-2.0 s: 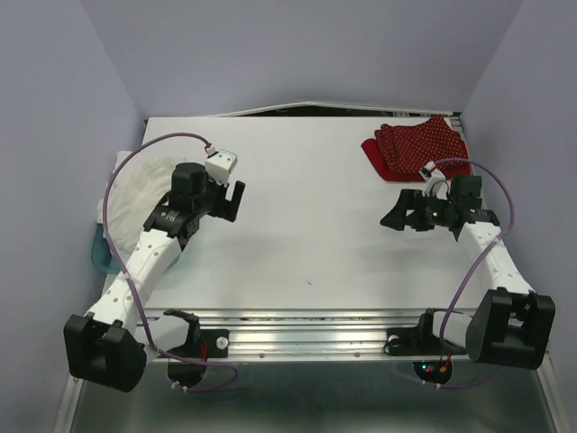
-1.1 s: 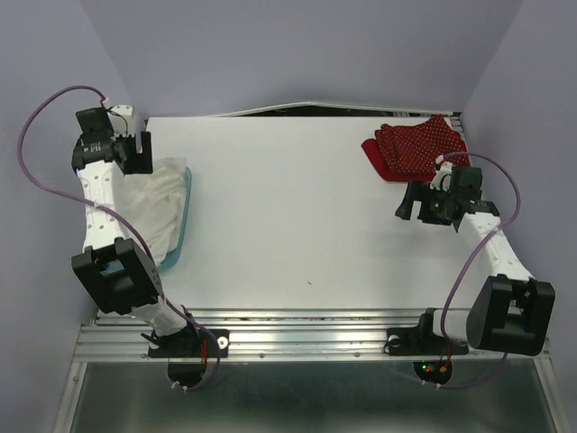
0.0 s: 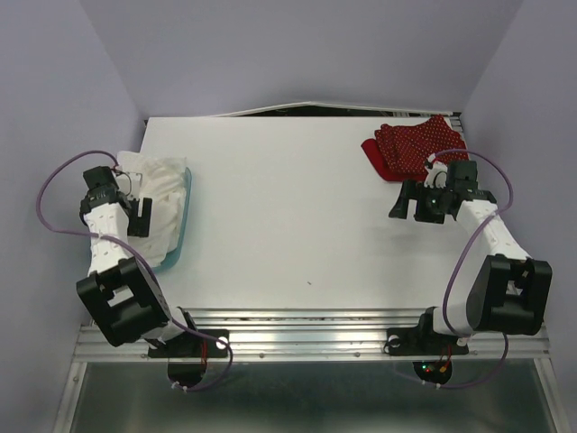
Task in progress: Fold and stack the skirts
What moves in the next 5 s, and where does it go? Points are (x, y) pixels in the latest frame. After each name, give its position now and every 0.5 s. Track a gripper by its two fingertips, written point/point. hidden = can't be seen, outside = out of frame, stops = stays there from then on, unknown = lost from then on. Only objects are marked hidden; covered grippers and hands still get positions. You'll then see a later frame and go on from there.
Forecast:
white ruffled skirt: (144, 207) (144, 207) (144, 204) (151, 192) (220, 169) (275, 173) (268, 144) (298, 214) stops
robot's left gripper: (110, 233)/(140, 235) (115, 251)/(142, 252) (129, 248)/(129, 248) (96, 152)/(96, 152) (231, 130)/(231, 130) (268, 107)/(268, 107) (295, 166)/(295, 166) (348, 223)/(351, 235) (269, 195)/(274, 200) (264, 233)/(267, 236) (276, 227)/(282, 233)
robot's right gripper: (390, 214)/(414, 218) (390, 213)/(415, 217) (389, 213)/(413, 217) (387, 211)/(411, 215) (389, 199)/(413, 202) (389, 192)/(412, 196) (390, 187)/(412, 191) (391, 200)/(414, 200) (377, 216)/(386, 211) (350, 234)/(356, 227) (333, 230)/(343, 221)

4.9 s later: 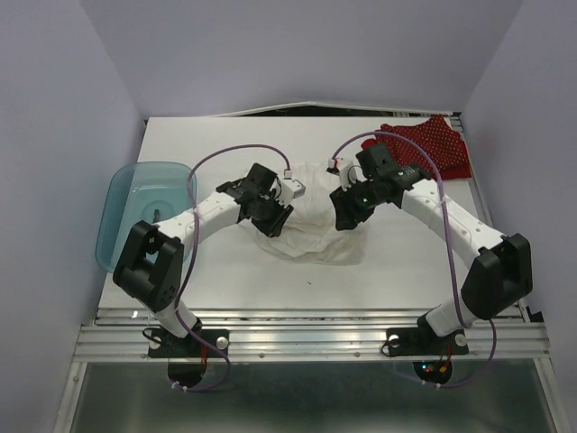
white ruffled skirt: (302, 215) (301, 214) (300, 212) (294, 216) (294, 216) (294, 216) (289, 216) (297, 207) (315, 179) (299, 165) (304, 181)
robot's left gripper: (273, 228)/(280, 234) (274, 226)/(278, 229) (267, 204)/(267, 204) (262, 230)/(262, 230) (265, 231)/(265, 231) (265, 231)/(265, 231) (260, 228)/(260, 228) (252, 179)/(252, 179) (305, 184)/(305, 184) (230, 120)/(230, 120) (264, 158)/(264, 158)
robot's right gripper: (337, 228)/(346, 220) (341, 247)/(349, 240) (365, 225)/(365, 225) (357, 229)/(362, 224) (310, 237)/(314, 231) (312, 246)/(318, 237) (328, 242)/(330, 239) (353, 182)/(353, 182) (327, 134)/(327, 134) (373, 108)/(373, 108) (365, 128)/(365, 128)

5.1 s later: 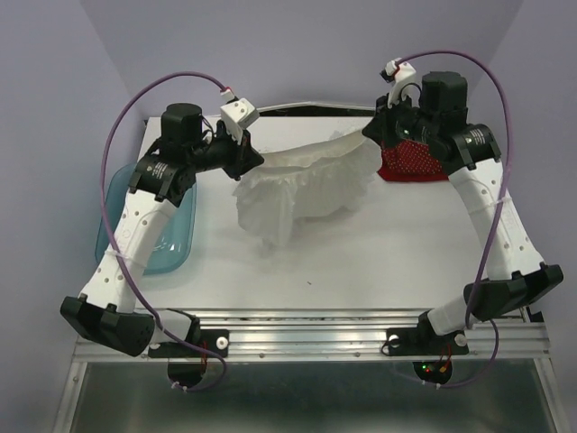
white ruffled skirt: (305, 184) (323, 200) (307, 150) (302, 95) (304, 136) (300, 154) (291, 188) (297, 215) (301, 223) (303, 224) (307, 238)
robot's left gripper: (263, 158)/(263, 158) (265, 159)/(265, 159) (261, 101)/(261, 101) (256, 83)/(256, 83) (262, 167)/(262, 167) (260, 168)/(260, 168) (266, 232)/(266, 232) (274, 258)/(275, 263) (263, 202)/(268, 214) (267, 229)/(269, 233) (308, 281)/(308, 285)
robot's right gripper: (366, 128)/(366, 128) (373, 126)/(373, 126) (356, 87)/(356, 87) (351, 88)/(351, 88) (347, 167)/(347, 167) (347, 166)/(347, 166) (346, 215)/(346, 215) (359, 253)/(361, 247) (352, 236)/(363, 221) (344, 239)/(355, 231) (341, 217)/(353, 207)

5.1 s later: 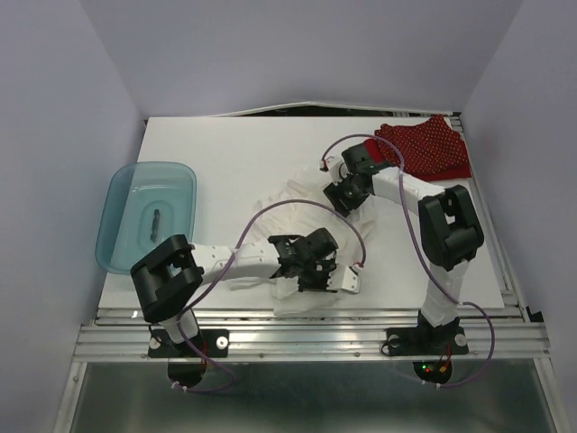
white ruffled skirt: (308, 242) (311, 246) (313, 247) (328, 262) (327, 259) (325, 256) (316, 244) (307, 205) (302, 218) (304, 234) (303, 234)
robot's left gripper: (323, 283)/(321, 288) (289, 217)/(291, 222) (282, 253)/(283, 257) (301, 237)/(303, 244) (300, 177)/(307, 190) (297, 194)/(302, 206) (289, 179)/(289, 179) (277, 151)/(277, 151) (263, 171)/(263, 171) (261, 220)/(261, 221) (262, 220)/(265, 230)
robot's right gripper: (339, 215)/(350, 204) (342, 190)/(357, 182) (352, 196)/(373, 191) (346, 206)/(361, 201) (359, 204)/(375, 196) (366, 220)/(376, 214) (364, 207)/(364, 207) (360, 165)/(360, 165) (344, 192)/(344, 192) (342, 215)/(343, 212) (345, 211)/(351, 198)

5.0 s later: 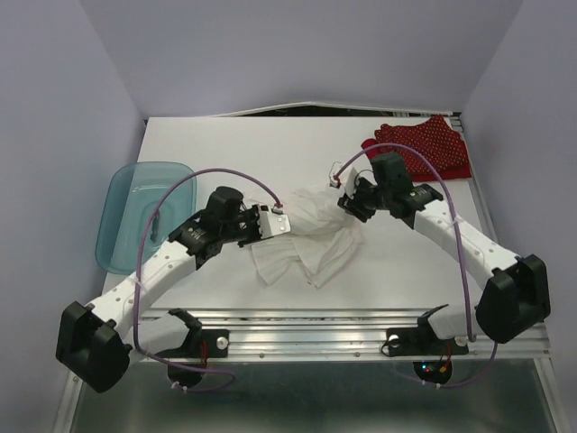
robot's left gripper: (262, 220)/(265, 230) (302, 174)/(307, 191) (337, 190)/(337, 209) (350, 203)/(346, 222) (339, 217)/(339, 217) (346, 187)/(346, 187) (351, 228)/(351, 228) (350, 229)/(354, 238) (331, 206)/(332, 208) (329, 246)/(329, 246) (333, 248)/(333, 248)
robot's right gripper: (345, 211)/(351, 198) (372, 215)/(385, 210) (358, 239)/(370, 241) (356, 240)/(364, 243) (359, 244)/(359, 245) (357, 244)/(357, 244) (357, 243)/(357, 243) (357, 243)/(357, 243) (352, 244)/(364, 249) (353, 237)/(364, 245) (352, 230)/(363, 241)

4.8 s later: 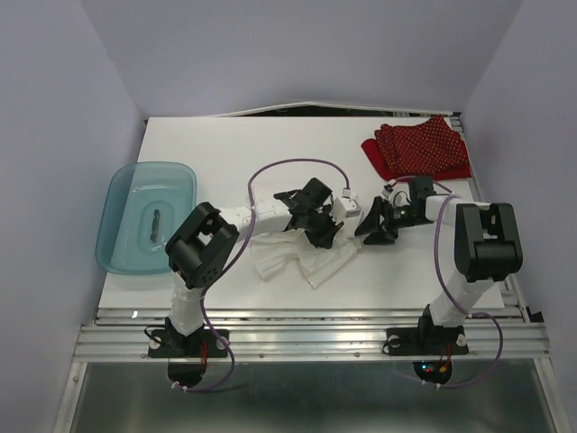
white ruffled skirt: (306, 234) (306, 234) (306, 234) (306, 234) (306, 234) (306, 234) (307, 231) (306, 232) (305, 233) (305, 234) (308, 250)
robot's left gripper: (331, 246)/(331, 246) (333, 249)/(333, 249) (333, 251)/(333, 251) (335, 253)/(335, 253) (338, 207)/(344, 217) (352, 197)/(361, 208) (350, 208)/(350, 208) (324, 226)/(324, 226) (314, 244)/(316, 251) (319, 187)/(324, 194) (314, 240)/(314, 241)
robot's right gripper: (354, 233)/(363, 242) (353, 234)/(363, 244) (357, 227)/(367, 241) (350, 228)/(358, 238) (354, 234)/(354, 234) stops

